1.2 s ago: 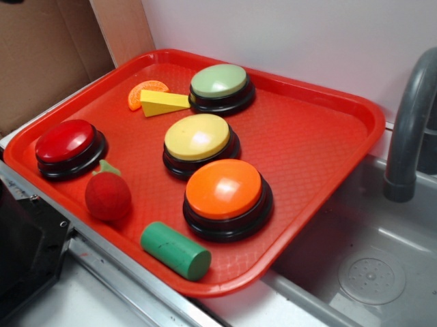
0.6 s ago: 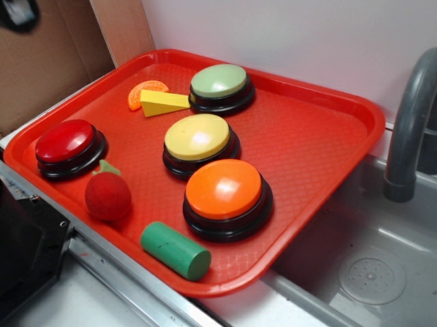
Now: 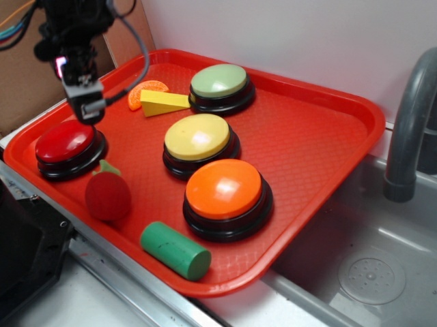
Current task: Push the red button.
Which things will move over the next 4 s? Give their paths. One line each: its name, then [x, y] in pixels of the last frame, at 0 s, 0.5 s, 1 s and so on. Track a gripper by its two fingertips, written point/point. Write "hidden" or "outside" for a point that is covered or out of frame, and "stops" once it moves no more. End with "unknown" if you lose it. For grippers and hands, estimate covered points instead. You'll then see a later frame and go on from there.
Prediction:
robot's right gripper: [70, 77]/[91, 108] [38, 94]/[51, 123] [57, 118]/[72, 143] [56, 119]/[72, 143] [10, 78]/[34, 98] outside/[18, 81] outside/[10, 64] outside/[7, 48] outside/[21, 42]

